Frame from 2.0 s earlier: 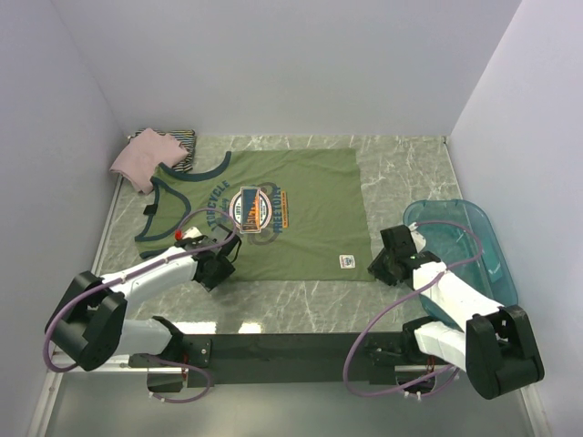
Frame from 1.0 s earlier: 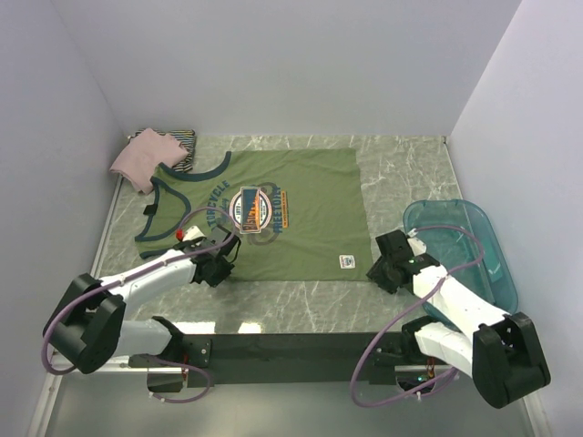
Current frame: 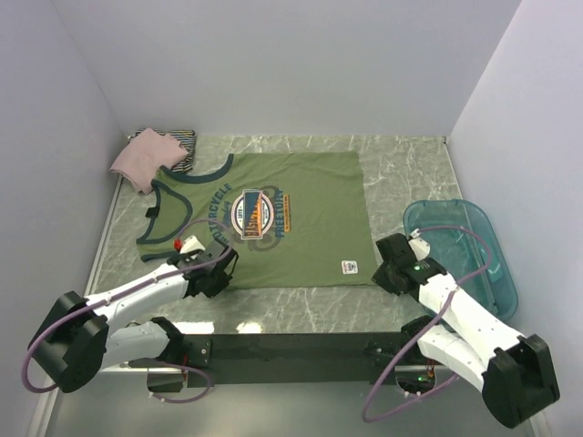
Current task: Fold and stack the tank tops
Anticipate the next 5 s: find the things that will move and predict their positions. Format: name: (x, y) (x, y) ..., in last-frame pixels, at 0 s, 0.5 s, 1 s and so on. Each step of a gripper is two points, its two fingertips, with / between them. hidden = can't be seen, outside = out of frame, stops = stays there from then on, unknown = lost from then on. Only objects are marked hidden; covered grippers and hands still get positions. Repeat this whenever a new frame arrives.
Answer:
green tank top with navy trim: (262, 222) (262, 223) (261, 211) stops
robot's left gripper: (223, 286)/(223, 286) (220, 267)/(220, 267) (225, 229)/(225, 229) (229, 212)/(229, 212) (229, 214)/(229, 214) (221, 219)/(231, 210) (197, 221)/(211, 204) (165, 267)/(175, 247) (147, 265)/(155, 247) (147, 260)/(152, 248) (150, 254)/(151, 252)
robot's right gripper: (378, 281)/(378, 281) (375, 269)/(375, 269) (375, 234)/(375, 234) (373, 222)/(373, 222) (370, 218)/(370, 218) (364, 207)/(373, 212) (353, 230)/(363, 235) (350, 247)/(359, 252) stops

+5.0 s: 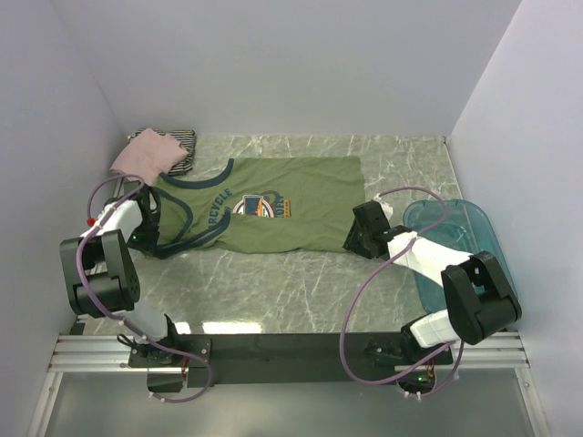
green tank top with navy trim: (261, 208) (258, 208) (258, 208) (258, 208) (258, 208) (258, 208) (258, 213) (256, 226) stops
robot's left gripper: (150, 254)/(151, 251) (140, 243)/(140, 243) (140, 237)/(140, 237) (135, 227)/(144, 208) (210, 218)/(224, 209) (240, 228)/(252, 222) (234, 239)/(246, 231) (226, 263)/(239, 254) (231, 209)/(245, 199) (217, 190)/(228, 183) (220, 182)/(231, 177)
robot's right gripper: (346, 245)/(356, 249) (348, 246)/(357, 250) (348, 246)/(357, 250) (352, 244)/(366, 250) (349, 225)/(363, 232) (348, 236)/(360, 243) (354, 243)/(366, 250) (363, 264)/(376, 272) (358, 209)/(371, 216) (354, 175)/(365, 181) (355, 171)/(367, 176)

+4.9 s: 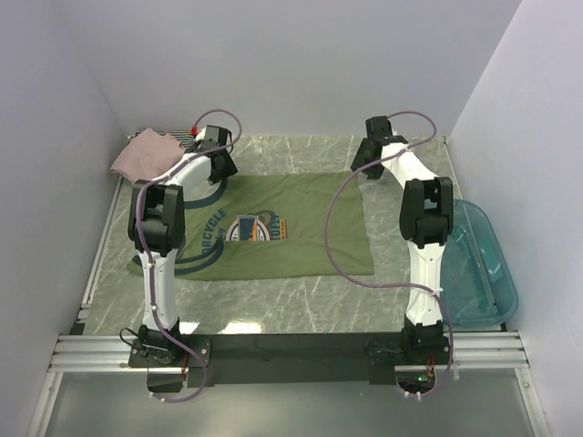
robot's right gripper: (355, 172)/(367, 178) (348, 173)/(360, 176) stops

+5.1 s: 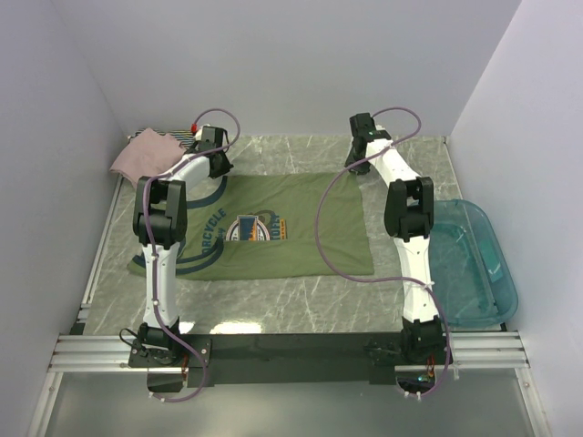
robot's left gripper: (225, 172)/(225, 172) (225, 172)/(225, 172) (223, 172)/(223, 172) (219, 159)/(219, 159) (220, 170)/(227, 166) (223, 180)/(229, 175) (227, 177)/(228, 176) (226, 174)/(226, 174) (219, 170)/(219, 170) (219, 188)/(219, 188) (219, 204)/(219, 204)
robot's right gripper: (352, 171)/(358, 173) (352, 173)/(356, 175) (355, 175)/(355, 175) (357, 166)/(357, 166) (357, 166)/(357, 166) (357, 165)/(357, 165) (356, 168)/(356, 168) (356, 171)/(356, 171) (360, 171)/(360, 171) (365, 196)/(365, 196) (367, 216)/(367, 216)

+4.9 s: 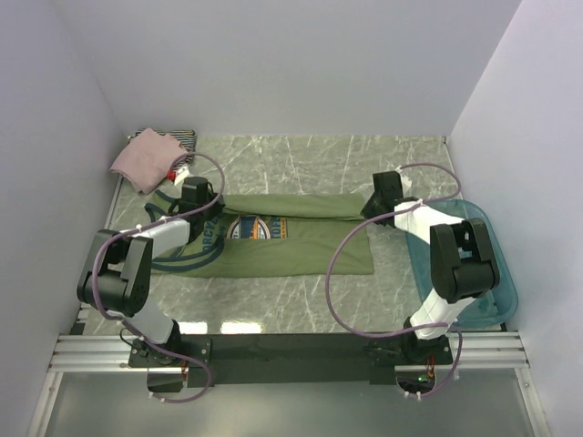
green tank top with navy trim: (255, 236) (255, 237) (255, 237) (255, 238) (255, 239) (255, 239) (255, 237) (258, 234) (273, 229) (285, 232) (280, 230)
robot's left gripper: (220, 202)/(220, 202) (217, 208)/(217, 208) (216, 219)/(216, 219) (215, 225)/(216, 225) (207, 226)/(216, 218) (229, 214)/(236, 207) (233, 231)/(239, 225) (238, 224)/(243, 219) (261, 210)/(267, 206) (262, 219)/(269, 216) (263, 210)/(269, 207)
robot's right gripper: (367, 215)/(367, 215) (369, 214)/(369, 214) (370, 223)/(370, 223) (370, 228)/(370, 228) (370, 220)/(377, 226) (345, 215)/(351, 218) (347, 226)/(352, 229) (351, 230)/(356, 234) (357, 221)/(362, 224) (354, 220)/(363, 222) (349, 239)/(357, 241)

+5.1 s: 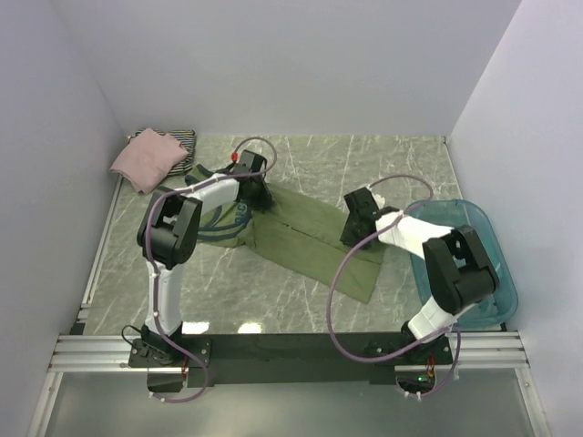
green tank top with navy trim: (280, 229) (287, 233) (292, 245) (295, 259) (295, 259) (295, 257) (294, 255) stops
robot's left gripper: (265, 207)/(271, 204) (290, 198)/(296, 197) (300, 222)/(307, 222) (279, 194)/(291, 191) (224, 197)/(234, 190) (222, 189)/(232, 184) (233, 168)/(242, 164) (216, 161)/(233, 151) (245, 244)/(259, 234) (244, 243)/(259, 235) (231, 209)/(244, 201)
robot's right gripper: (344, 242)/(353, 246) (307, 271)/(315, 275) (284, 283)/(292, 285) (300, 234)/(311, 237) (292, 174)/(304, 175) (300, 168)/(311, 167) (308, 168)/(320, 169) (331, 171)/(344, 175) (324, 233)/(338, 234) (308, 235)/(321, 234) (299, 219)/(311, 219)

